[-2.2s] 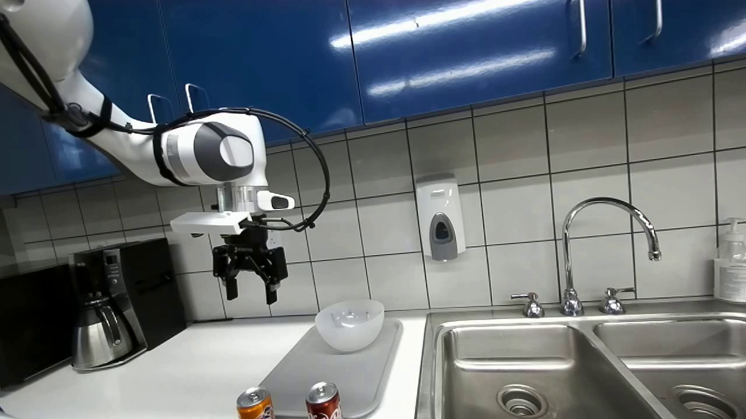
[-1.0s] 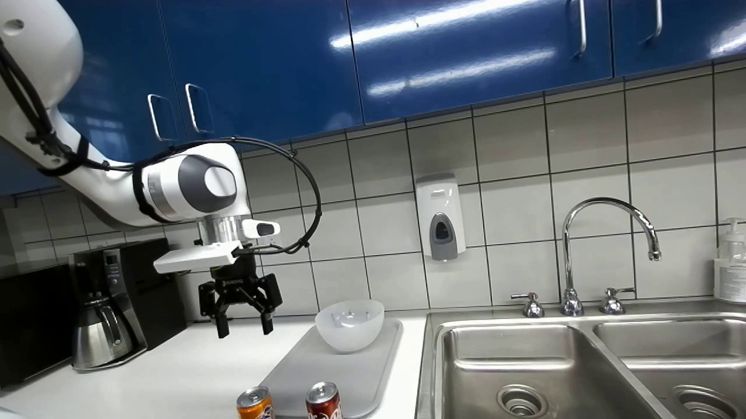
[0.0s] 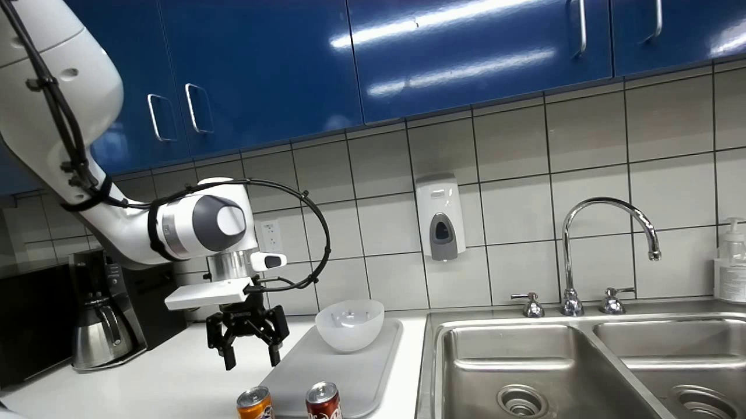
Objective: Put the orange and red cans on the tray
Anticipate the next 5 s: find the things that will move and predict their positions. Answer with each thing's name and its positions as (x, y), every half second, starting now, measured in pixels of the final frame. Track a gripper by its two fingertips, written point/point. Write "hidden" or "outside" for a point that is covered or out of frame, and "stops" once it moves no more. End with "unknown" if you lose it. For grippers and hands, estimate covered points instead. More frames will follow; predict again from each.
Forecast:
orange soda can: (258, 417) (258, 417) (258, 417) (258, 417) (258, 417) (258, 417) (258, 416) (258, 414) (258, 411) (259, 400) (262, 383)
gripper: (276, 363)/(233, 368) (277, 378)/(233, 385) (278, 392)/(232, 400) (278, 401)/(231, 411) (276, 412)/outside (276, 415)/outside outside outside (272, 412)/(242, 418) (271, 402)/(241, 409) (273, 380)/(245, 387)

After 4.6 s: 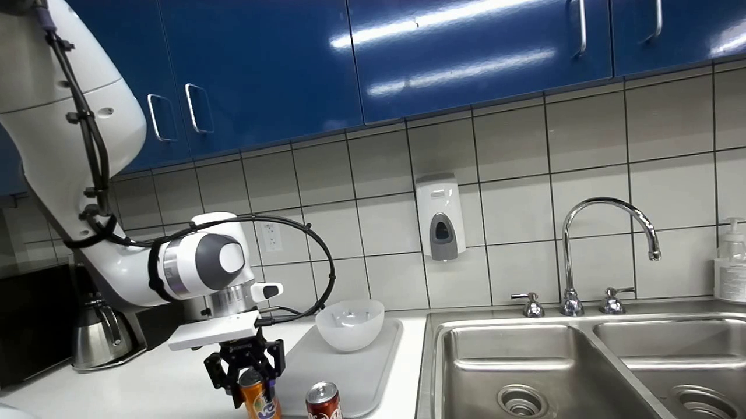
orange soda can: (259, 398) (263, 380) (273, 369) (282, 369) (286, 376) stops
gripper: (271, 399)/(242, 406) (274, 377)/(246, 384) (284, 368)/(257, 375) (294, 369)/(267, 375) (297, 376)/(271, 382) (304, 373)/(269, 381) (307, 365)/(267, 375) (306, 357)/(266, 366) (302, 344)/(263, 353) (302, 340)/(262, 349) (313, 343)/(272, 351)

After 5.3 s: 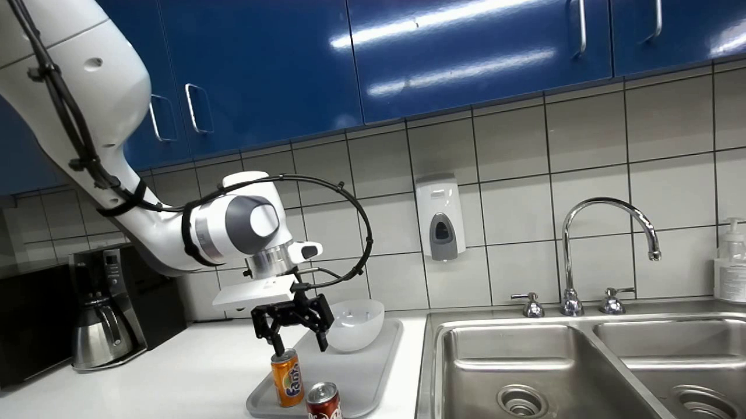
gripper: (324, 348)/(283, 355) (338, 358)/(296, 364) (341, 366)/(299, 372) (340, 377)/(297, 382) (341, 389)/(297, 393) (344, 398)/(300, 404) (346, 406)/(302, 411) (349, 410)/(306, 413) stops

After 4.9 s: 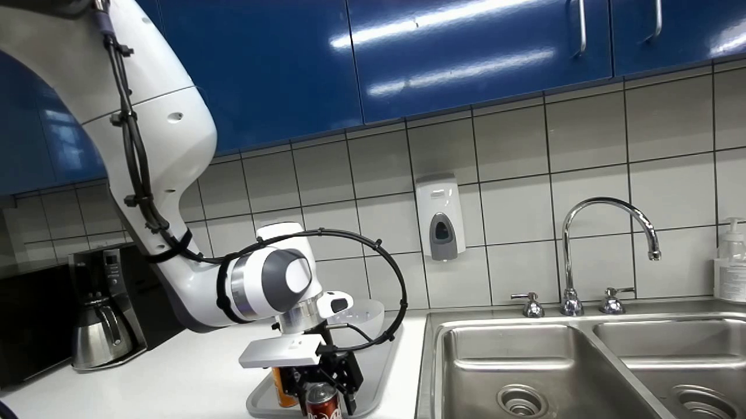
red soda can: (325, 413) (325, 413) (322, 413) (321, 411) (323, 396) (324, 384) (330, 369) (334, 371) (339, 373) stops
gripper: (352, 411)/(309, 414) (349, 411)/(306, 414) (340, 414)/(311, 416) (338, 413)/(309, 415) (338, 392)/(310, 394) (340, 379)/(312, 381) (345, 364)/(318, 367) (348, 365)/(322, 368) (354, 369)/(328, 372) (359, 366)/(328, 370) (362, 360)/(325, 365)

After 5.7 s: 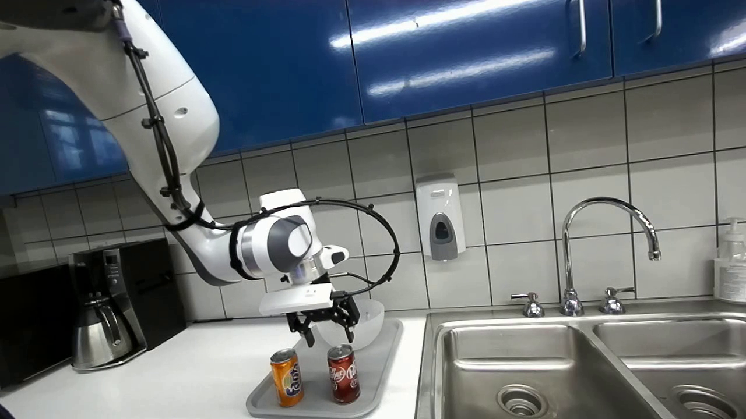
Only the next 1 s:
gripper: (351, 340)/(314, 346) (325, 327)/(287, 334) (289, 318)/(248, 327)

